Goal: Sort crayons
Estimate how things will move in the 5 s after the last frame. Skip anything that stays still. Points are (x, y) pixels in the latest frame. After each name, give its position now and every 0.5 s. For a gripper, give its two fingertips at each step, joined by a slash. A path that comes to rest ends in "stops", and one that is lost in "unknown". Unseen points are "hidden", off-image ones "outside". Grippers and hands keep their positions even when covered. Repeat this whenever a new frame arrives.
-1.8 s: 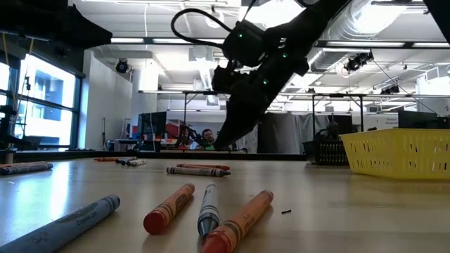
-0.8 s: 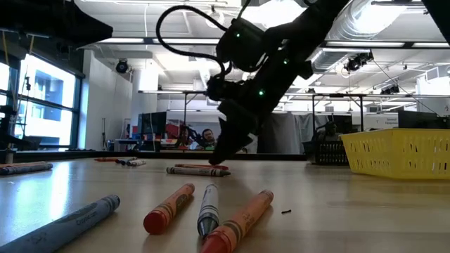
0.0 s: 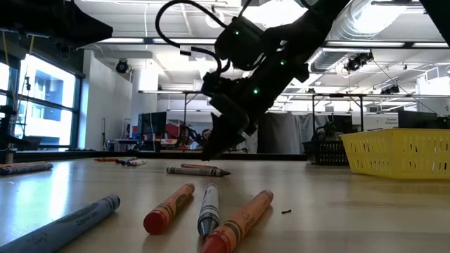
red crayon: (202, 168) (202, 168) (201, 167) (203, 167) (252, 137) (342, 101) (399, 115) hidden hidden hidden hidden
robot's left gripper: (113, 36)/(114, 32) (113, 36)/(114, 32) (113, 36)/(114, 32) (113, 36)/(114, 32) (113, 37)/(114, 33) (114, 36)/(115, 32) (112, 21)/(113, 18) (111, 17)/(112, 14) stops
robot's right gripper: (201, 156)/(205, 156) (195, 154)/(200, 155) (198, 168)/(203, 168) (205, 172)/(205, 172) (255, 139)/(255, 139) (349, 102)/(349, 102) (405, 120)/(405, 120) (417, 141)/(417, 140) (411, 117)/(412, 119) (234, 30)/(237, 38) (210, 124)/(213, 126)

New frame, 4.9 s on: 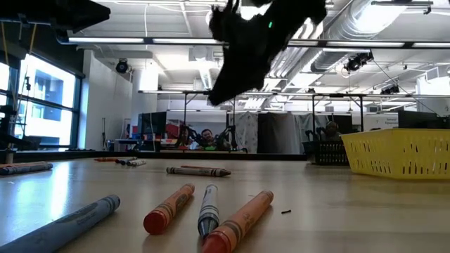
dark crayon with gray wrapper: (198, 171) (198, 171) (198, 171) (198, 171) (197, 171) (196, 171) (196, 171) (196, 171) (204, 167) (241, 146) (279, 126)
orange crayon: (204, 169) (204, 169) (204, 169) (204, 169) (204, 169) (213, 168) (222, 167) (231, 166) (237, 165) (241, 165) (245, 164)
robot's left gripper: (111, 17)/(112, 13) (111, 16)/(112, 13) (112, 22)/(113, 18) (117, 30)/(118, 25) (124, 27)/(124, 23) stops
robot's right gripper: (210, 106)/(213, 109) (199, 144)/(202, 147) (198, 143)/(201, 147) (199, 159)/(203, 160) (200, 163)/(203, 165) (195, 173)/(199, 174) (179, 149)/(182, 151) (204, 167)/(206, 167) (212, 174)/(213, 174) (220, 147)/(220, 147) (281, 112)/(281, 112)

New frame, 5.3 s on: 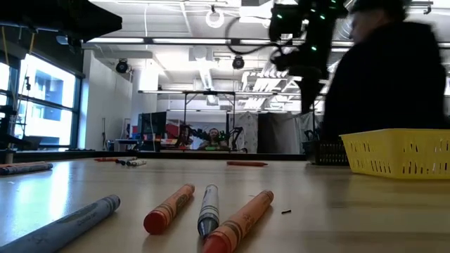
dark crayon with gray wrapper: (301, 114) (333, 131) hidden hidden hidden hidden hidden hidden hidden hidden hidden
orange crayon: (247, 164) (249, 163) (250, 163) (250, 163) (250, 163) (250, 163) (250, 163) (250, 163) (250, 163) (250, 163) (254, 151)
robot's right gripper: (307, 114)/(307, 114) (337, 133)/(337, 133) (337, 138)/(338, 138) (302, 118)/(302, 118) (267, 90)/(269, 95) (242, 117)/(247, 118) (246, 146)/(251, 147) (250, 150)/(254, 151) (251, 159)/(256, 159) (250, 166)/(253, 165) (257, 157)/(258, 157)

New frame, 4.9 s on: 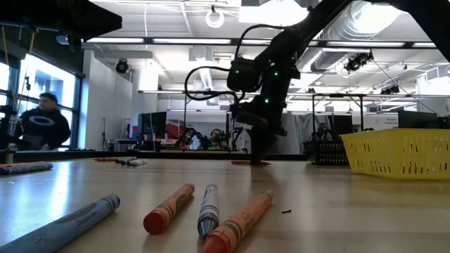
orange crayon: (251, 163) (268, 101) (338, 60) (392, 87) hidden hidden hidden hidden hidden hidden hidden
robot's left gripper: (124, 26)/(124, 22) (124, 30)/(124, 25) (125, 37)/(126, 33) (124, 43)/(126, 40) (125, 41)/(127, 37) (126, 40)/(127, 36) (126, 40)/(127, 36) (126, 39)/(127, 35) (129, 14)/(128, 8) outside outside
robot's right gripper: (257, 164)/(257, 164) (275, 97)/(275, 97) (351, 55)/(351, 55) (401, 104)/(401, 104) (423, 156)/(423, 156) (421, 157)/(422, 157) (442, 157)/(443, 157) (347, 67)/(350, 72) (257, 67)/(259, 74) (300, 115)/(293, 121) (251, 101)/(256, 111)

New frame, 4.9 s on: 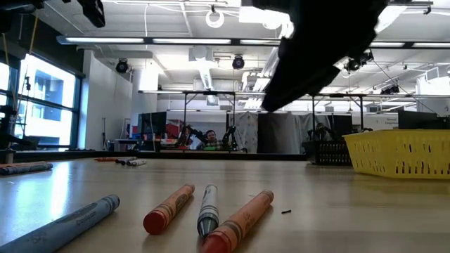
black crayon with gray wrapper: (209, 209) (209, 209) (209, 209) (209, 209) (219, 211) (253, 212) (260, 206) (257, 100) hidden hidden hidden
red-orange crayon: (169, 209) (169, 209) (169, 209) (169, 209) (169, 209) (169, 209) (169, 209) (171, 209) (117, 209) stops
red crayon with orange wrapper: (239, 223) (239, 223) (239, 223) (239, 223) (249, 224) (311, 226) (385, 226) (418, 214) (439, 206) hidden hidden
robot's right gripper: (262, 97)/(261, 106) (225, 146)/(236, 155) (204, 123)/(219, 132) (183, 172)/(204, 176) (201, 180)/(221, 182) (211, 202)/(231, 202) (218, 199)/(220, 199) (212, 82)/(212, 82) (225, 40)/(225, 40) (225, 41)/(225, 41) (188, 96)/(188, 96)

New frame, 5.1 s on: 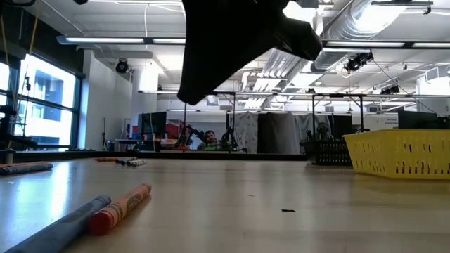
red-orange crayon: (120, 209) (120, 209) (120, 209) (120, 209) (120, 209) (120, 209) (153, 204) (257, 177) (289, 177) (299, 186) (309, 194)
robot's right gripper: (187, 97)/(187, 97) (135, 79)/(154, 90) (136, 125)/(166, 137) (128, 128)/(163, 143) (127, 160)/(163, 173) (113, 193)/(150, 204) (164, 223)/(176, 224) (261, 178)/(264, 177) (284, 183)/(286, 182) (292, 178)/(292, 178) (291, 178)/(291, 178)

